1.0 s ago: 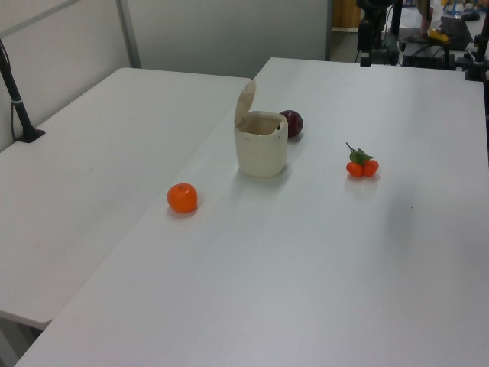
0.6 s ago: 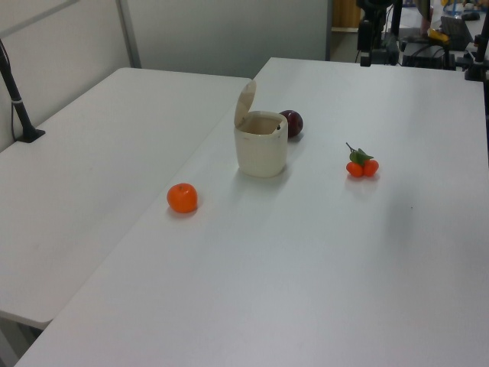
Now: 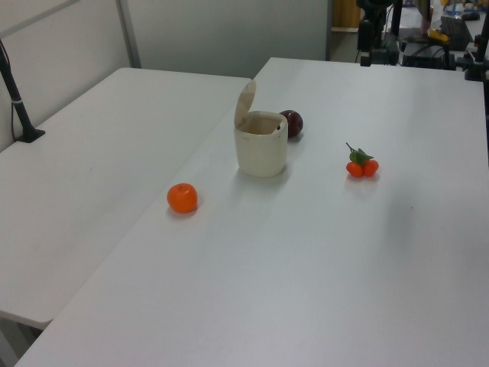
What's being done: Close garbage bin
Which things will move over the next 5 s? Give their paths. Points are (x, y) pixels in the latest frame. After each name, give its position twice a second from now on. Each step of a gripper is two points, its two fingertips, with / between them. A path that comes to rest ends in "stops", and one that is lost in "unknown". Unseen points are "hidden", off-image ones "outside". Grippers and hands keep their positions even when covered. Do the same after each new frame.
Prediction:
cream garbage bin lid: (245, 103) (245, 103) (245, 103) (245, 103) (245, 103) (245, 103) (245, 103) (245, 103) (247, 104) (250, 105) (255, 112)
gripper: (375, 49)/(365, 66) (375, 50)/(365, 66) (371, 60)/(369, 64) (361, 63)/(361, 63) (314, 63)/(314, 64) (278, 59)/(278, 59) (250, 65)/(250, 65) (241, 77)/(241, 77) (241, 77)/(241, 77) (250, 87)/(250, 88) (264, 101)/(264, 101)

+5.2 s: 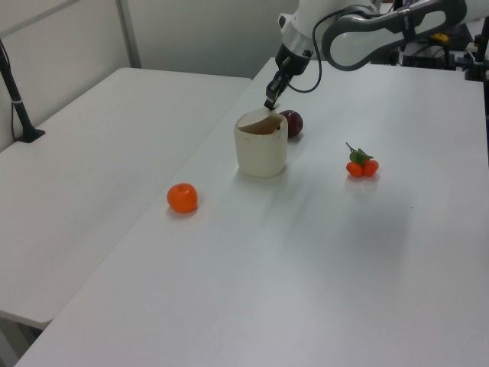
gripper: (268, 107)/(268, 107) (272, 115)/(272, 116) (273, 121)/(272, 121) (273, 122)/(273, 122) (273, 122)/(273, 122) (272, 121)/(272, 121) (288, 98)/(288, 98) (336, 81)/(336, 81) (368, 65)/(368, 66) (373, 59)/(369, 68) (376, 49)/(368, 66)

